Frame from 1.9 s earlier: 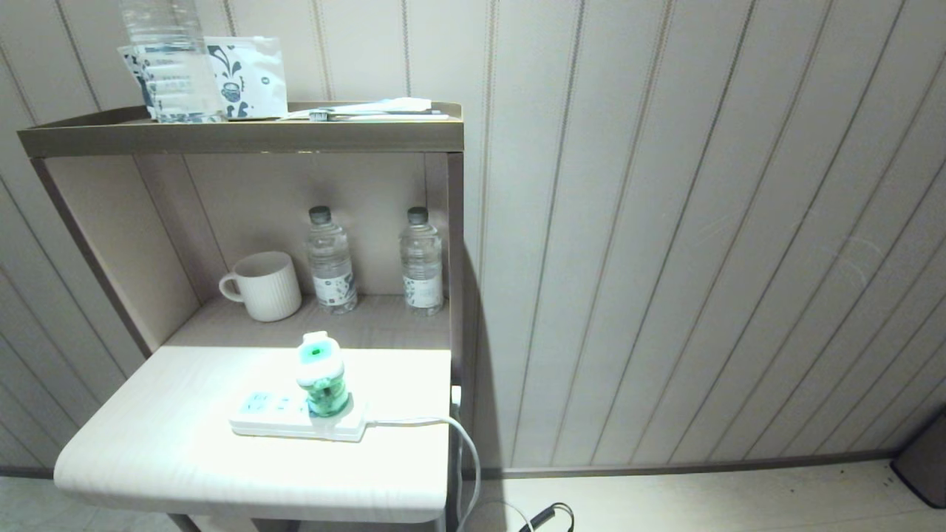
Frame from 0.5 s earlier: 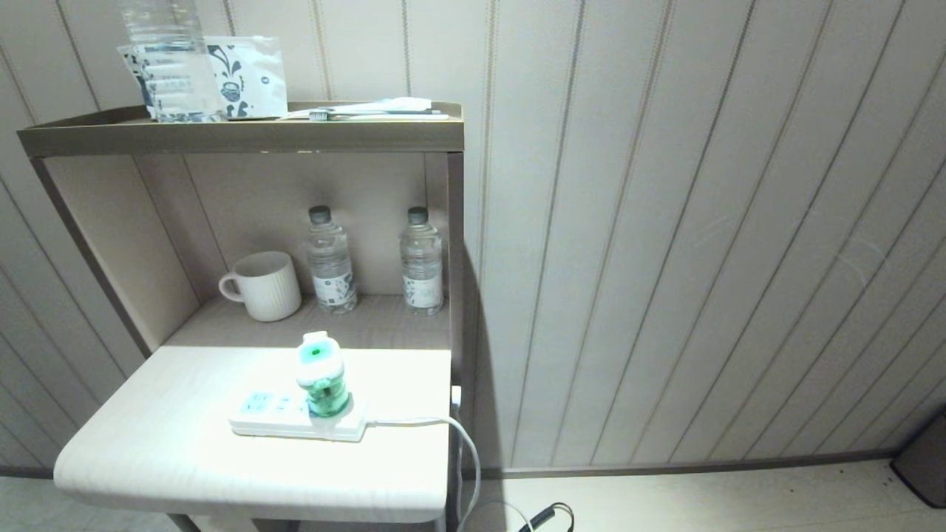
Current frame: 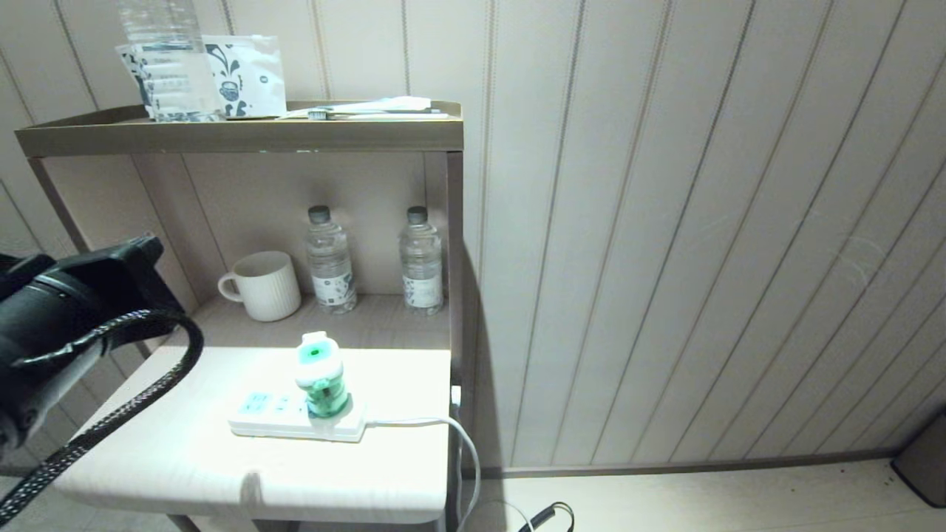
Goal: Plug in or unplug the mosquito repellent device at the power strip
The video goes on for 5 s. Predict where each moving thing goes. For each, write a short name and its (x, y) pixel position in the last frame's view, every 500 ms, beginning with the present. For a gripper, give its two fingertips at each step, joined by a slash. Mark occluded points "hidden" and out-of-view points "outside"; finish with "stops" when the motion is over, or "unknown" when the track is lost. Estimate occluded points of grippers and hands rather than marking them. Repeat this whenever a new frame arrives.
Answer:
robot's left gripper: (167, 255)/(169, 255) (224, 290)/(273, 280) (246, 336)/(325, 319) (257, 347)/(346, 328) (263, 365)/(354, 346) (269, 374)/(359, 353) (273, 384)/(363, 365) (274, 385)/(363, 365) (270, 382)/(359, 362) (269, 376)/(357, 355) (287, 374)/(344, 360)

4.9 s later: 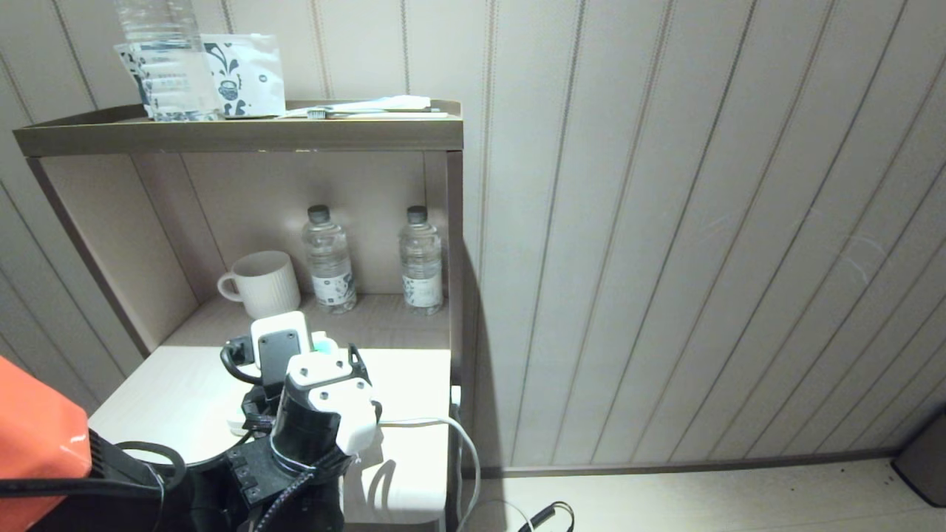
green and white mosquito repellent device: (322, 375) (314, 364) (306, 353) (241, 361) (184, 380) (176, 413) (186, 421) (235, 413) (220, 403) (246, 403) (268, 403)
robot's left gripper: (278, 374)/(352, 357) (293, 373)/(338, 362) (284, 352)/(331, 343) (239, 343)/(291, 343) (178, 367)/(226, 383) (187, 396)/(228, 419) (203, 392)/(244, 406) (245, 402)/(289, 403) (224, 394)/(268, 396) (250, 392)/(292, 395) (266, 393)/(306, 396)

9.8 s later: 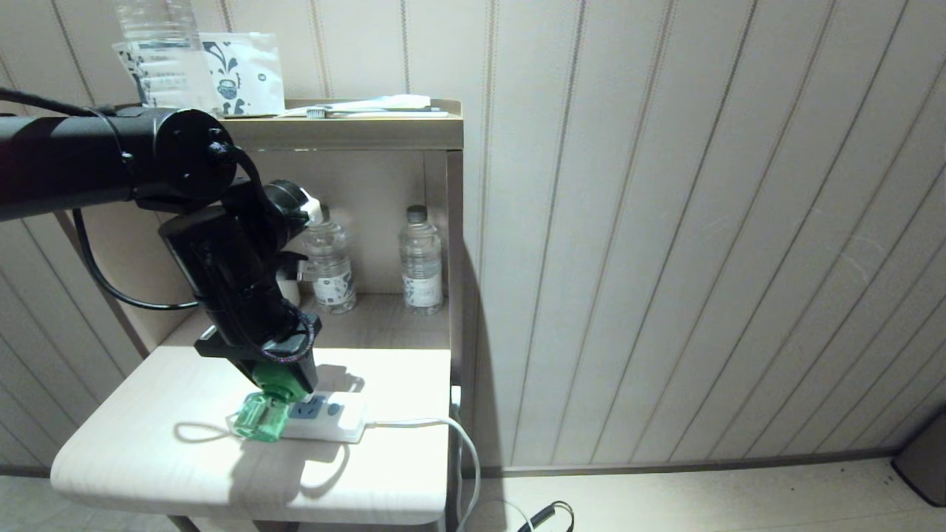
green and white mosquito repellent device: (275, 400) (278, 400) (281, 402) (283, 404) (287, 402) (290, 385) (290, 353) (290, 322) (284, 320) (281, 327) (287, 334)
white power strip: (299, 417) (299, 417) (299, 417) (302, 416) (307, 409) (311, 403) stops
robot's left gripper: (269, 392)/(310, 395) (272, 393)/(313, 396) (279, 394)/(320, 398) (277, 398)/(318, 402) (279, 395)/(319, 398) (279, 395)/(319, 398) (262, 375)/(304, 378) (278, 330)/(314, 329) (275, 309)/(308, 309) (270, 329)/(304, 331) (275, 337)/(310, 337)

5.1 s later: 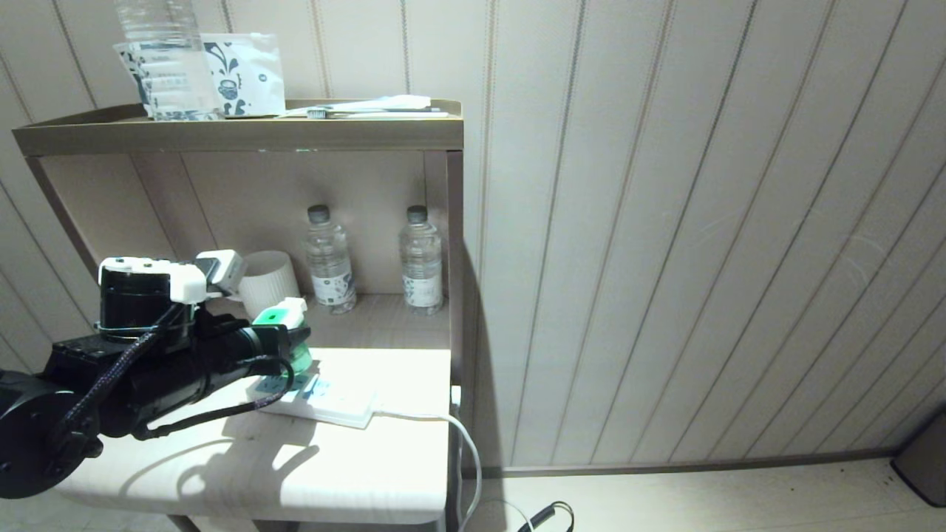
green and white mosquito repellent device: (287, 337) (285, 349) (281, 348) (280, 351) stops
robot's left gripper: (275, 340)/(310, 340) (273, 353)/(308, 351) (270, 352)/(305, 350) (268, 356)/(304, 354) (267, 363)/(302, 362) (261, 361)/(305, 360) (250, 351)/(310, 348) (241, 347)/(307, 348) (241, 352)/(310, 356) stops

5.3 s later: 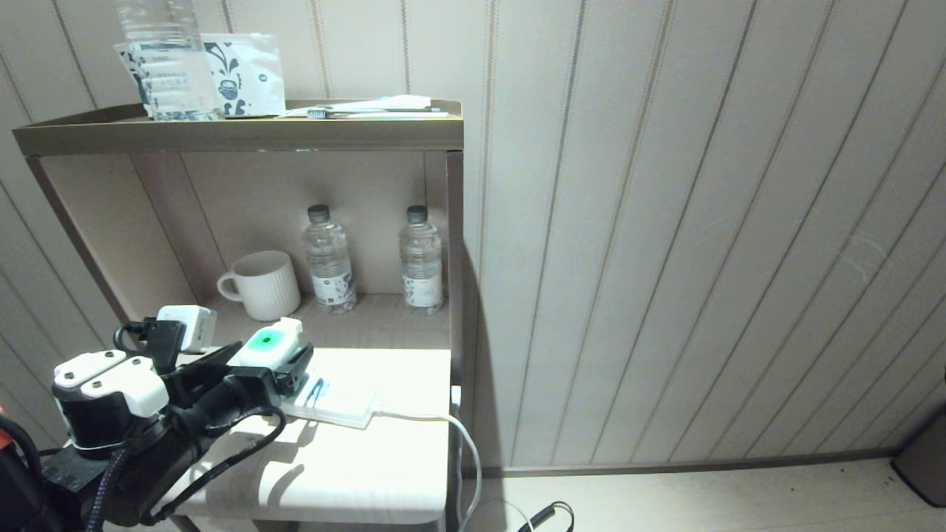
green and white mosquito repellent device: (278, 356) (278, 356) (278, 356) (277, 356) (269, 353) (250, 345) (204, 342) (152, 343) (135, 343) (142, 355) (165, 381)
white power strip: (312, 399) (312, 399) (312, 399) (312, 399) (312, 399) (312, 399) (312, 399) (312, 399) (312, 400) (314, 407) (322, 427)
robot's left gripper: (242, 354)/(312, 355) (241, 352)/(311, 352) (242, 349)/(312, 348) (252, 347)/(303, 347) (260, 348)/(296, 348) (245, 336)/(284, 336) (200, 327)/(246, 328) (157, 329)/(207, 334) (141, 321)/(194, 327) (145, 325)/(197, 331) (162, 347)/(211, 354)

